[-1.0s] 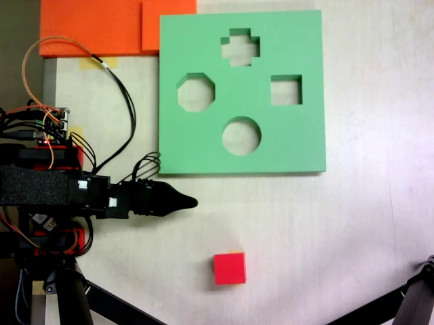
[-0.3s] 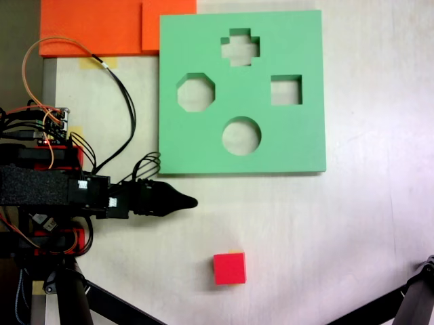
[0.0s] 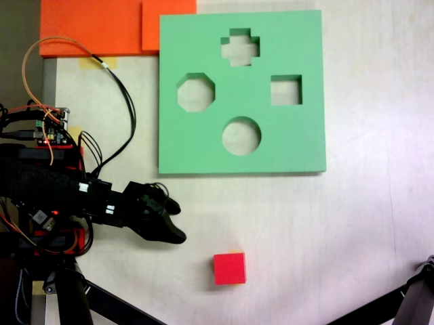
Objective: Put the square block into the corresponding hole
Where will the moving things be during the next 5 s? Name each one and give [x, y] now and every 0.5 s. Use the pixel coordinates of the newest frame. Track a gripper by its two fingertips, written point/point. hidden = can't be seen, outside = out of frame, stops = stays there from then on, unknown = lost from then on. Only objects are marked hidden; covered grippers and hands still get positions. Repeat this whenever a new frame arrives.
red square block: [230, 268] [230, 268] [230, 268] [230, 268] hidden [225, 257] [216, 255] [237, 209] [264, 132] [273, 96] [279, 86]
gripper: [157, 209]/[178, 211] [141, 214]/[167, 221] [134, 217]/[197, 240] [161, 230]/[230, 256] [174, 232]/[236, 255] [195, 242]/[226, 254] [187, 240]/[217, 252] [202, 210]/[234, 212] [246, 129]/[274, 112] [243, 108]/[269, 88] [254, 97]/[277, 76]

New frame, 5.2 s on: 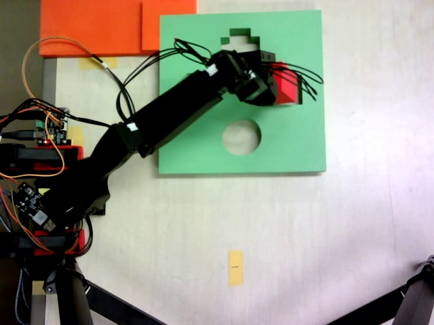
gripper: [254, 96]/[277, 75] [257, 93]/[280, 71] [258, 93]/[281, 71] [257, 97]/[280, 75] [259, 99]/[282, 78] [259, 103]/[287, 78] [240, 111]/[283, 71] [215, 128]/[257, 94] [172, 186]/[211, 180] [148, 200]/[176, 198] [157, 199]/[179, 198]

